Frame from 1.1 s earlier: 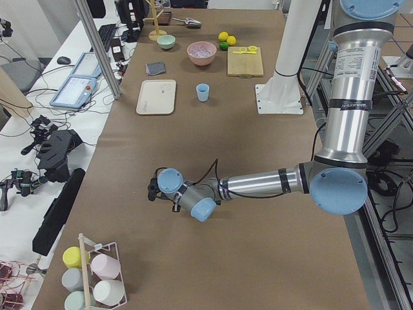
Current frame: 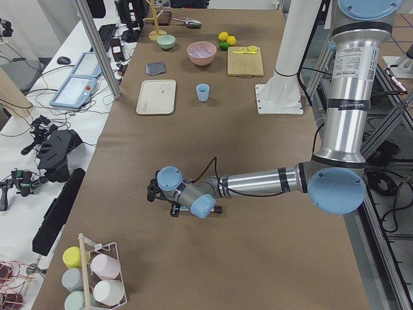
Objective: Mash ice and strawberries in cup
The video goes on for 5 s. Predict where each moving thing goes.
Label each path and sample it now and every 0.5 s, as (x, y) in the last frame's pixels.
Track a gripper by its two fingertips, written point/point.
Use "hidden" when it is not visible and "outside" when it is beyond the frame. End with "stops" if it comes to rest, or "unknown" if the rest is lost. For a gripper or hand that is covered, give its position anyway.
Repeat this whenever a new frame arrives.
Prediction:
robot's left gripper: (179, 211)/(181, 199) (172, 209)/(176, 190) (153, 192)/(160, 173) (151, 183)/(160, 164) (167, 208)/(174, 187) (171, 214)/(178, 192) (171, 217)/(177, 194) (169, 221)/(175, 198) (167, 229)/(174, 207) (174, 231)/(180, 209) (175, 223)/(180, 200)

